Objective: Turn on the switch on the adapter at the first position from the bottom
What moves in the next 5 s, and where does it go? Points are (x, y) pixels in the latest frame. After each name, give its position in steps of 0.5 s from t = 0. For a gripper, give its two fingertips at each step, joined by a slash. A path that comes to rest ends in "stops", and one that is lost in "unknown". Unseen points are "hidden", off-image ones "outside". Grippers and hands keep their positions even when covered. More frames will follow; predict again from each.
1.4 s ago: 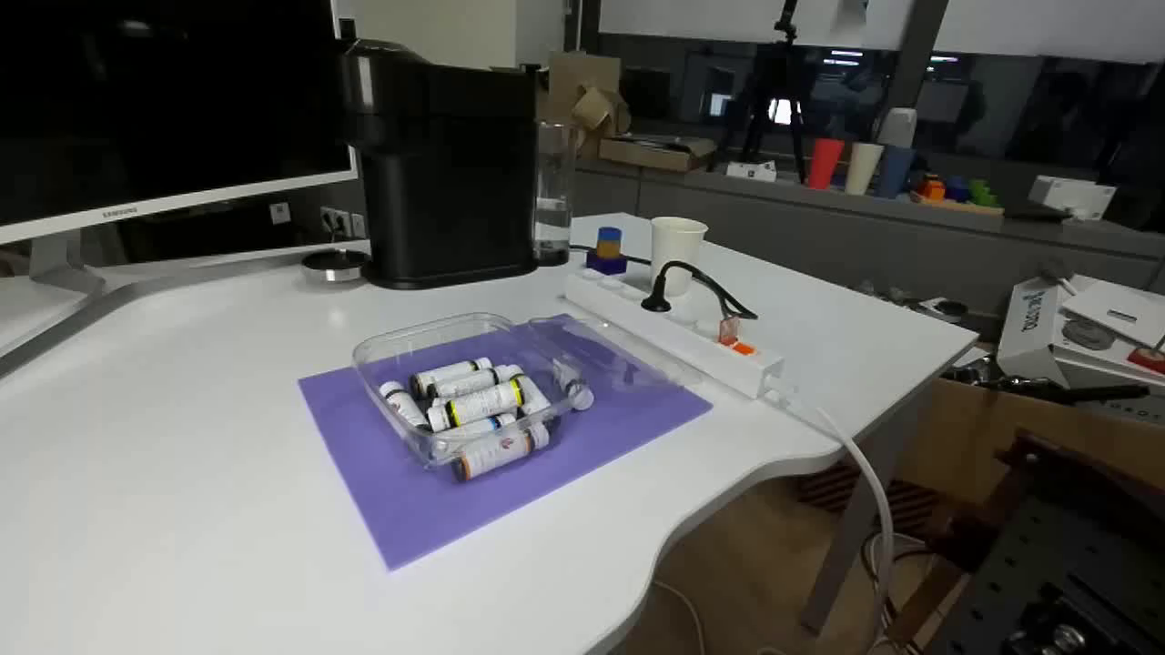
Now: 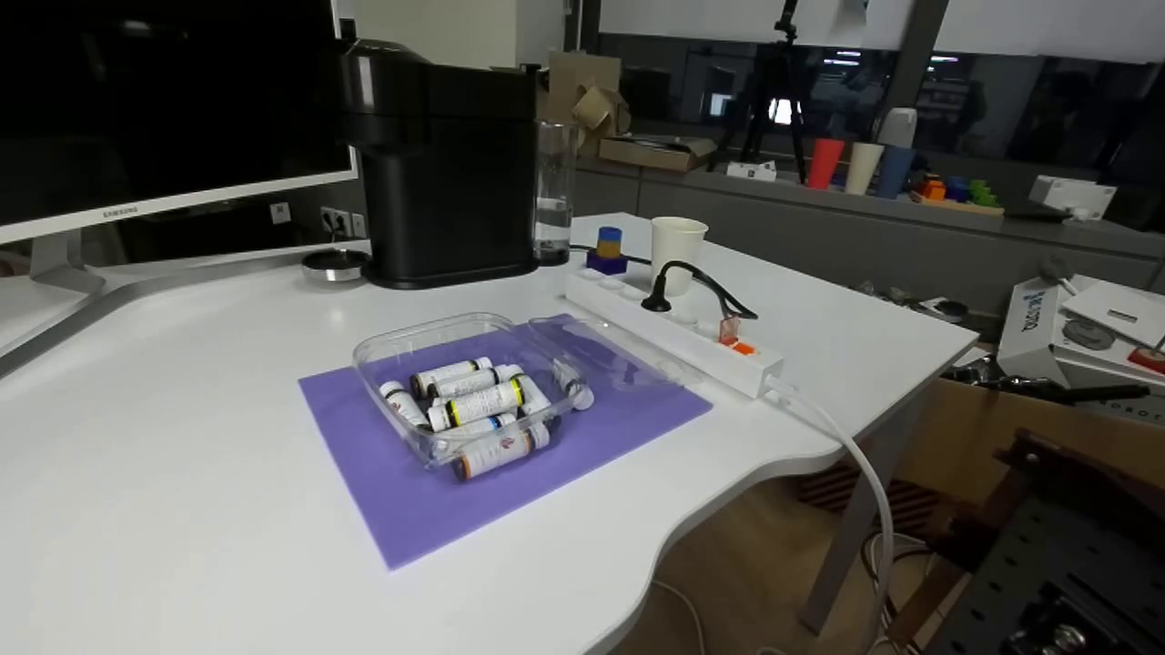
gripper: outside (861, 22)/(795, 7) (863, 180)/(800, 186) (859, 199)/(796, 210) (838, 239)/(795, 253) (795, 278)/(787, 284) (776, 310)/(776, 310) (767, 318)/(767, 319) (740, 327)/(740, 327) (737, 335)/(737, 335) (743, 341)/(743, 341)

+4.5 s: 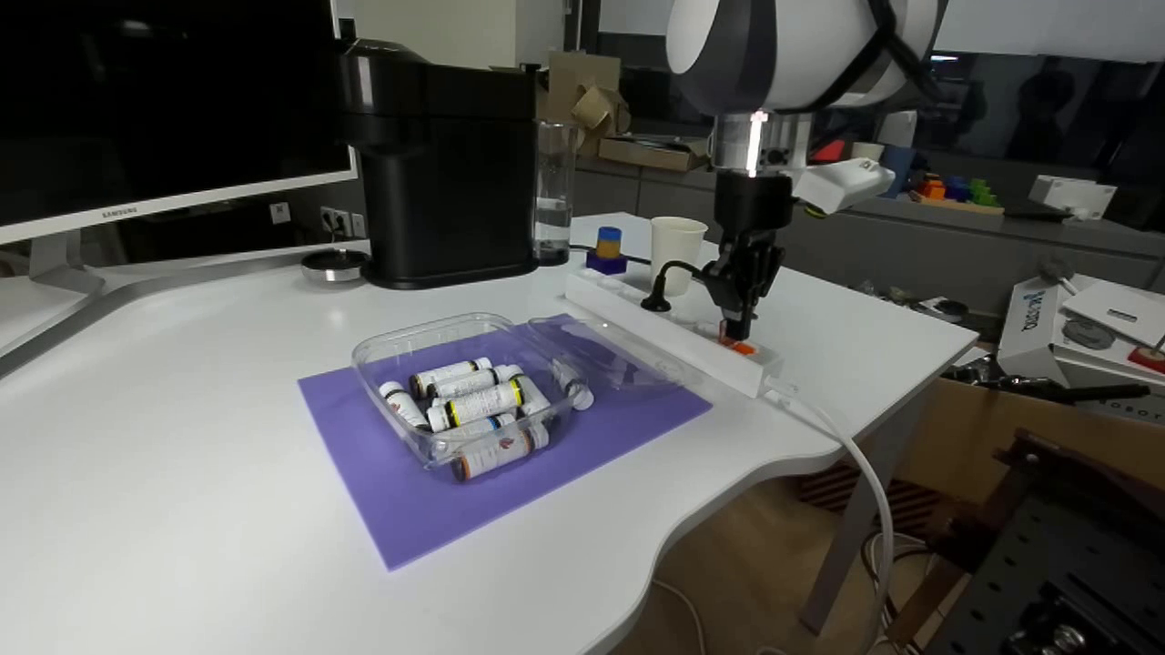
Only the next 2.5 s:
gripper: (737, 335)/(736, 335) (743, 340)/(743, 340) (747, 346)/(746, 346) (754, 347)/(754, 347) (762, 349)/(761, 349) (757, 323)/(757, 323)

